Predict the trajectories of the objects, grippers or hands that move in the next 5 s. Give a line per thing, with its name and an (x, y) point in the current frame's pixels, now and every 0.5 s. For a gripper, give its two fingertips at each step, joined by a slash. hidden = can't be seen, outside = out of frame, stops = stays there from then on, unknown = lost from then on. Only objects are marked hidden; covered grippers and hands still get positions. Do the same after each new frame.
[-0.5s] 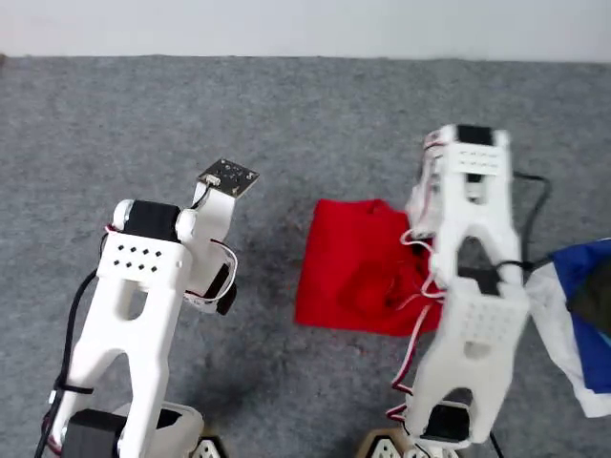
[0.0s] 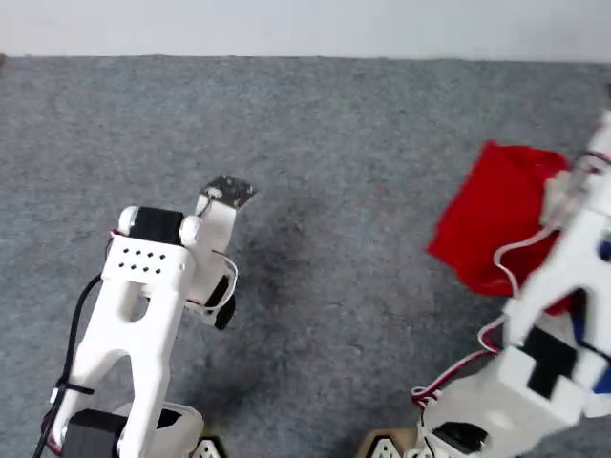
folded red cloth: (516, 227) (543, 247) (570, 267) (598, 286) stops
left gripper: (221, 328)/(199, 317) (220, 333)/(197, 321) (219, 338)/(195, 326) (218, 343)/(194, 330) (211, 334)/(188, 323) (192, 307)/(170, 302) (124, 321)/(103, 319) (116, 341)/(96, 337) (116, 340)/(97, 334) (118, 336)/(100, 329) (120, 332)/(102, 324)
right gripper: (577, 229)/(565, 221) outside outside outside outside (441, 239)/(418, 242) (409, 323)/(388, 328) (422, 330)/(401, 336) (422, 334)/(402, 340) stops

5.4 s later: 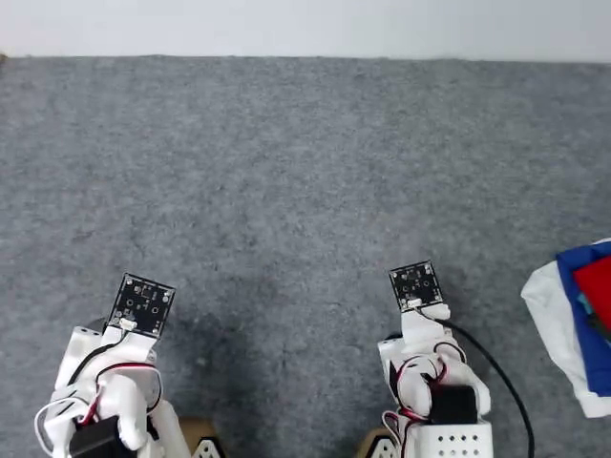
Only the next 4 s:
left gripper: (121, 330)/(103, 323) (119, 322)/(101, 315) (111, 296)/(95, 291) (120, 317)/(104, 317) (124, 324)/(109, 324) stops

